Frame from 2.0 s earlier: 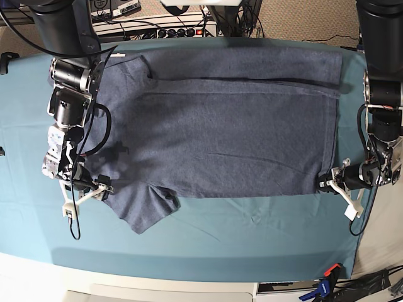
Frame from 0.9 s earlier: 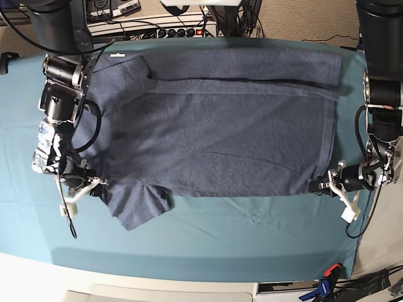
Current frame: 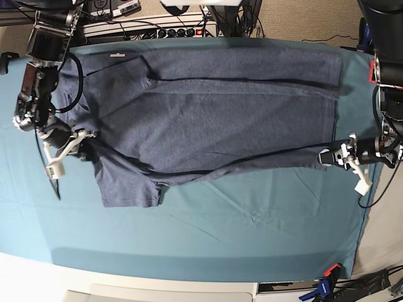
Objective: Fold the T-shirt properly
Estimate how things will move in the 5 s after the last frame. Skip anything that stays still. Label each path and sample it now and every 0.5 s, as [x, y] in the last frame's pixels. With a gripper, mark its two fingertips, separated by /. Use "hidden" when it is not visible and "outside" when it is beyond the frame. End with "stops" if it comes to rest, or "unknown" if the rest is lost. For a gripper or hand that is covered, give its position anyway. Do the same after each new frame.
blue-grey T-shirt: [196, 116] [195, 105] [193, 103] [193, 98] [193, 95] [193, 94] stops
robot's left gripper: [322, 163]/[321, 163] [328, 156]/[328, 156] [328, 141]/[328, 141] [335, 139]/[334, 139] [333, 127]/[332, 126] [341, 127]/[341, 126] [341, 125]/[341, 125] [340, 114]/[339, 113] stops
robot's right gripper: [96, 154]/[95, 154] [77, 139]/[76, 140] [80, 122]/[80, 122] [65, 115]/[65, 115] [69, 99]/[68, 99] [67, 95]/[67, 95] [49, 88]/[49, 88] [48, 83]/[48, 83] [77, 77]/[69, 77] [87, 85]/[75, 87] [76, 105]/[62, 107]

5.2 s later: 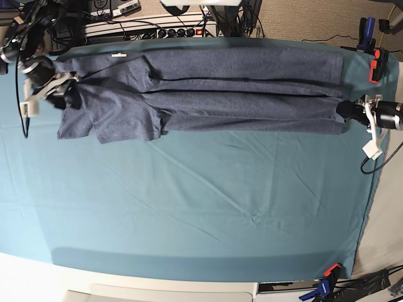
robot's left gripper: [340, 115]/[339, 114] [340, 115]/[339, 114] [340, 115]/[339, 114] [340, 114]/[339, 114] [343, 118]/[342, 118] [338, 98]/[338, 98] [335, 92]/[335, 91] [341, 101]/[341, 101] [341, 93]/[340, 93] [341, 93]/[340, 93] [342, 98]/[338, 94]
robot's right gripper: [85, 100]/[73, 101] [121, 90]/[109, 92] [112, 89]/[110, 89] [93, 87]/[92, 88] [95, 85]/[95, 86] [97, 76]/[97, 76] [93, 70]/[93, 71] [89, 71]/[88, 71] [88, 65]/[88, 66] [89, 57]/[89, 57] [91, 56]/[86, 58]

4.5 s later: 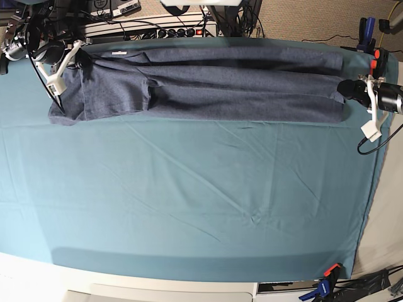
blue-grey T-shirt: [196, 84] [196, 84] [196, 84] [196, 84] [196, 84] [196, 84] [196, 84] [192, 84] [182, 84] [165, 85] [155, 85]
robot's left gripper: [341, 93]/[340, 93] [342, 98]/[338, 94] [343, 106]/[335, 101] [348, 90]/[339, 85] [347, 92]/[337, 88] [338, 93]/[328, 89] [329, 87]/[324, 84] [324, 87]/[323, 85] [283, 90]/[281, 88] [245, 100]/[243, 98] [202, 90]/[201, 87]

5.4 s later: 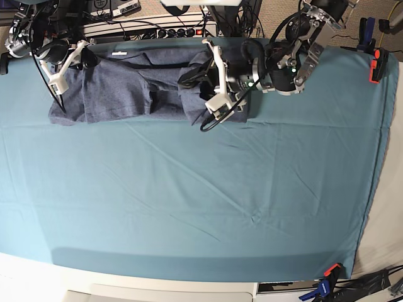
robot's left gripper: [185, 88]/[183, 85] [185, 86]/[183, 84] [179, 92]/[172, 81] [161, 100]/[154, 90] [182, 96]/[175, 85] [186, 95]/[179, 85] [188, 95]/[181, 85] [189, 91]/[182, 81] [189, 92]/[182, 81] [189, 92]/[182, 81] [188, 95]/[181, 84]
robot's right gripper: [97, 58]/[91, 60] [97, 58]/[91, 60] [97, 59]/[91, 61] [97, 59]/[91, 61] [59, 83]/[45, 84] [36, 92]/[26, 86] [62, 110]/[53, 105] [66, 104]/[59, 100] [66, 105]/[60, 101] [55, 94]/[47, 92] [66, 97]/[56, 95]

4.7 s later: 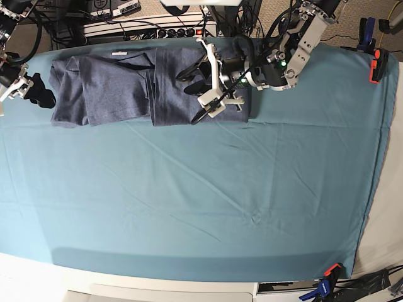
blue-grey T-shirt: [152, 86] [152, 86] [152, 86] [152, 86] [152, 86] [152, 86] [153, 87] [158, 88] [174, 88] [194, 87] [203, 85]
robot's left gripper: [189, 93]/[181, 82] [188, 95]/[181, 84] [188, 95]/[181, 84] [188, 95]/[181, 84] [188, 95]/[181, 84] [188, 95]/[181, 84] [188, 95]/[181, 84] [188, 95]/[181, 84] [231, 126]/[222, 115] [283, 132]/[273, 122] [282, 129]/[273, 120]
robot's right gripper: [57, 100]/[48, 98] [67, 89]/[56, 87] [74, 88]/[63, 86] [65, 93]/[51, 90] [76, 93]/[65, 90] [80, 90]/[70, 88] [78, 85]/[77, 85] [81, 98]/[80, 98] [120, 101]/[119, 102] [192, 92]/[191, 93] [221, 79]/[219, 80]

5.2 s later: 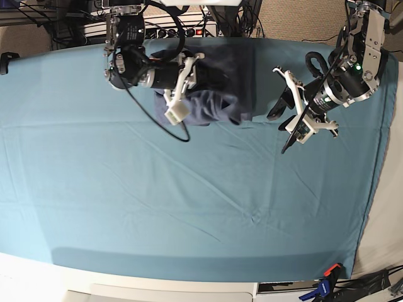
robot's left gripper: [282, 129]/[272, 120] [282, 129]/[273, 120] [282, 129]/[273, 120] [282, 129]/[272, 120] [282, 129]/[273, 120] [282, 129]/[272, 120] [283, 130]/[273, 121] [293, 133]/[283, 124] [333, 106]/[332, 106] [315, 36]/[314, 35] [281, 26]/[281, 25]
robot's right gripper: [227, 72]/[225, 74] [244, 60]/[237, 69] [235, 64]/[226, 77] [267, 38]/[262, 53] [236, 84]/[235, 84] [210, 80]/[210, 80] [244, 57]/[243, 58] [252, 65]/[252, 66] [206, 142]/[206, 142] [166, 167]/[166, 167] [169, 171]/[168, 171]

